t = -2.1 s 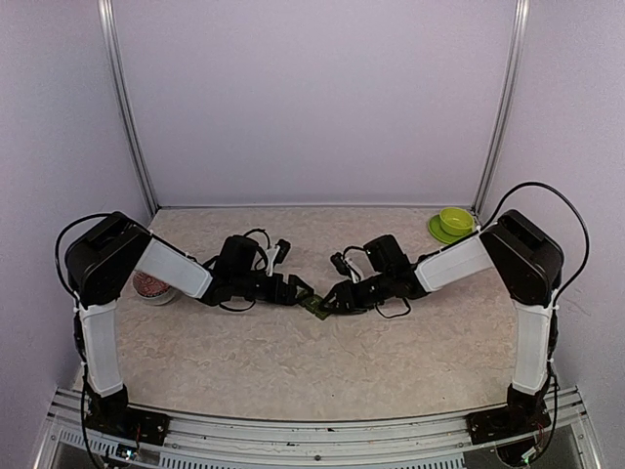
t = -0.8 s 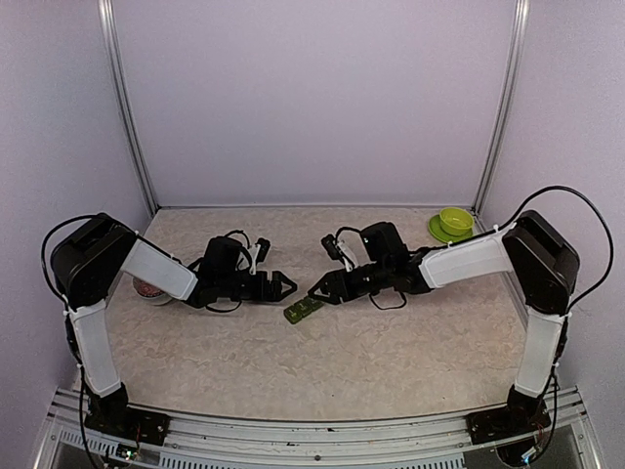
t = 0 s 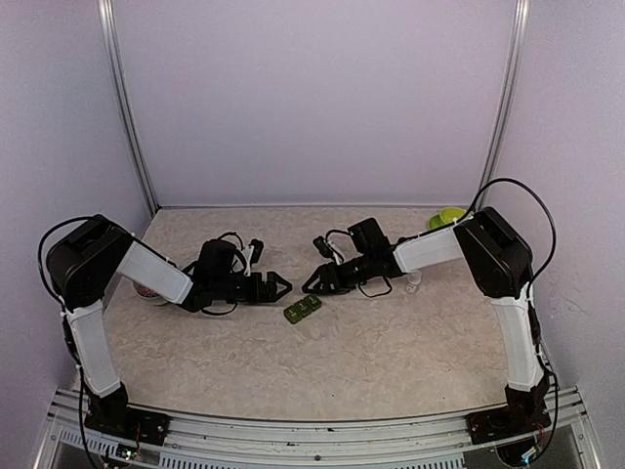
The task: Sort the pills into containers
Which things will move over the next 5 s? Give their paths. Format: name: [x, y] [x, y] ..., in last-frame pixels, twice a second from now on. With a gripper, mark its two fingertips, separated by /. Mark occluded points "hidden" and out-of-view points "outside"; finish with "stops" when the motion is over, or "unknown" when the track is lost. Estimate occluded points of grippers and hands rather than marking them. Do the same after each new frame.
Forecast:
robot's left gripper: [265, 288]/[290, 287] [264, 288]/[289, 287] [268, 290]/[292, 290] [274, 297]/[297, 298] [281, 300]/[301, 303] [285, 300]/[302, 303] [288, 301]/[303, 303] [289, 301]/[303, 303] [287, 305]/[300, 308] [287, 306]/[299, 309] [291, 308]/[302, 311]
robot's right gripper: [304, 290]/[315, 290] [308, 304]/[314, 304] [313, 313]/[319, 311] [313, 316]/[323, 300] [322, 320]/[331, 296] [320, 323]/[324, 298] [317, 329]/[318, 305] [315, 328]/[315, 304] stops

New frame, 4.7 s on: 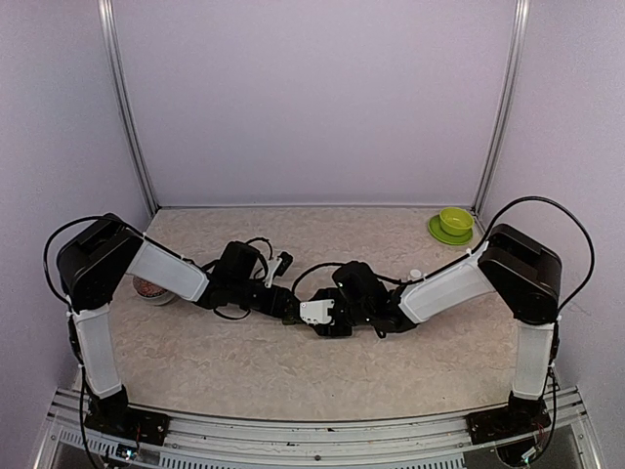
green pill organizer: [301, 315] [301, 315] [301, 315] [301, 315] [301, 315] [301, 315] [301, 315] [301, 314] [299, 324] [305, 332] [311, 338]
robot's left gripper: [290, 307]/[301, 310] [292, 308]/[302, 311] [294, 309]/[303, 312] [279, 307]/[299, 313] [265, 313]/[288, 331] [290, 304]/[308, 331] [296, 307]/[309, 328] [297, 310]/[306, 325] [296, 320]/[304, 332] [306, 329]/[311, 343] [312, 337]/[315, 352]
robot's right gripper: [311, 326]/[311, 304] [311, 324]/[311, 309] [311, 322]/[311, 308] [315, 327]/[314, 305] [322, 328]/[321, 304] [334, 324]/[337, 300] [337, 316]/[341, 292] [337, 316]/[342, 293] [335, 320]/[338, 297] [334, 334]/[334, 307] [330, 345]/[328, 314]

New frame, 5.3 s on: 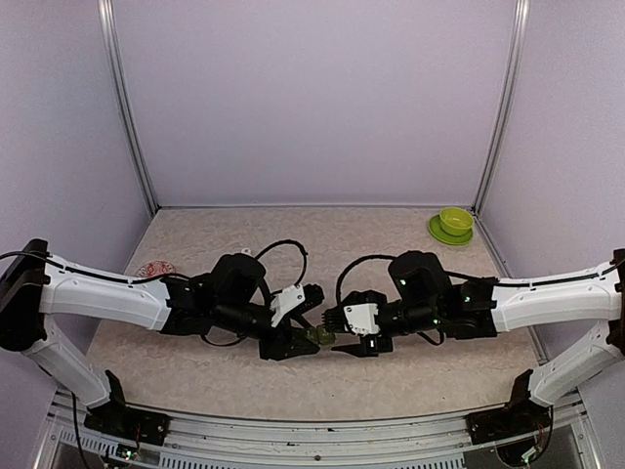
robot's right gripper: [333, 350]/[330, 315] [333, 355]/[329, 320] [332, 357]/[328, 325] [334, 354]/[330, 325] [331, 354]/[327, 328] [330, 352]/[327, 331] [332, 352]/[328, 328] [333, 350]/[330, 324] [334, 350]/[331, 329] stops

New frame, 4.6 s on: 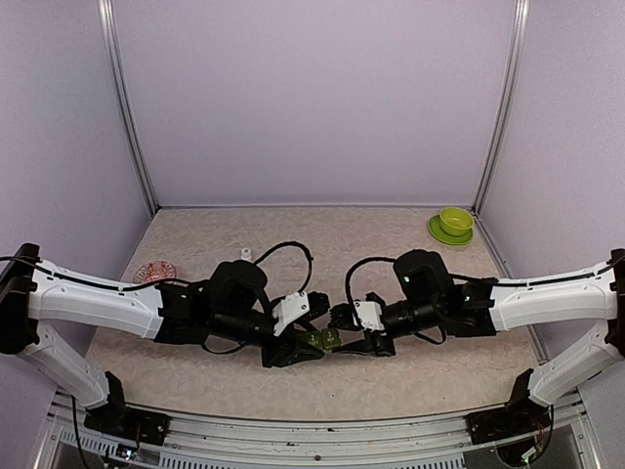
robot's right gripper: [333, 352]/[330, 328] [333, 350]/[330, 330] [332, 350]/[330, 331] [333, 351]/[330, 323] [330, 350]/[328, 326] [330, 349]/[328, 323] [330, 345]/[329, 325] [329, 348]/[327, 326] [330, 346]/[328, 327] [329, 339]/[329, 320] [333, 338]/[333, 318]

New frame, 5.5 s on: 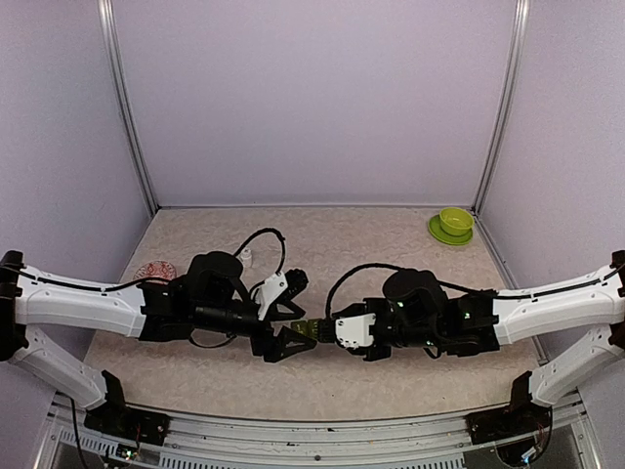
green pill organizer: [314, 329] [318, 317] [321, 312] [322, 311] [321, 314] [320, 315] [320, 316] stops
robot's left gripper: [304, 315]/[315, 344] [297, 311]/[306, 316] [310, 317]/[314, 313] [310, 319]/[313, 313] [311, 319]/[314, 312] [313, 319]/[315, 315] stops
robot's right gripper: [334, 337]/[334, 318] [336, 326]/[338, 306] [338, 321]/[340, 302] [338, 319]/[341, 300] [337, 324]/[338, 305] [336, 325]/[337, 306] [335, 329]/[337, 303] [334, 327]/[336, 309] [334, 333]/[335, 308] stops

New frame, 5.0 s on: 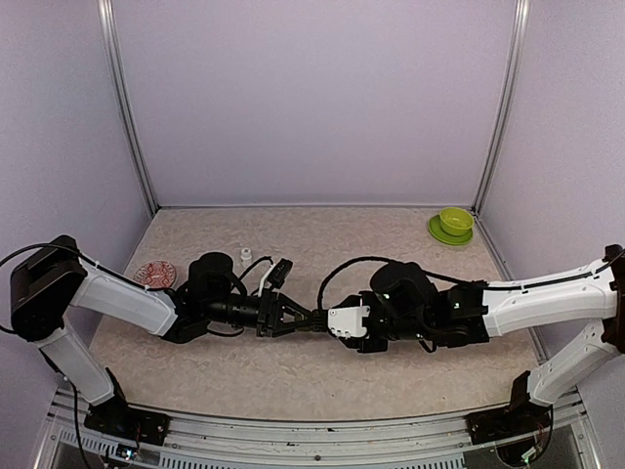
green pill organizer: [320, 320] [320, 320] [320, 319] [320, 320] [320, 327] [322, 332] [323, 333] [324, 326] [324, 310] [323, 295] [323, 288]
robot's left gripper: [312, 322]/[315, 319] [312, 321]/[315, 318] [312, 322]/[314, 319] [312, 320]/[314, 317] [312, 327]/[314, 324] [317, 332]/[319, 330] [317, 336]/[320, 334] [316, 324]/[319, 322] [319, 307]/[322, 303] [317, 297]/[321, 293] [315, 292]/[322, 286]
robot's right gripper: [334, 334]/[335, 312] [334, 336]/[335, 307] [335, 332]/[338, 296] [336, 327]/[340, 290] [335, 310]/[344, 272] [338, 310]/[347, 275] [336, 316]/[343, 281] [346, 292]/[360, 256] [357, 277]/[378, 242] [360, 279]/[382, 245] [361, 278]/[383, 244]

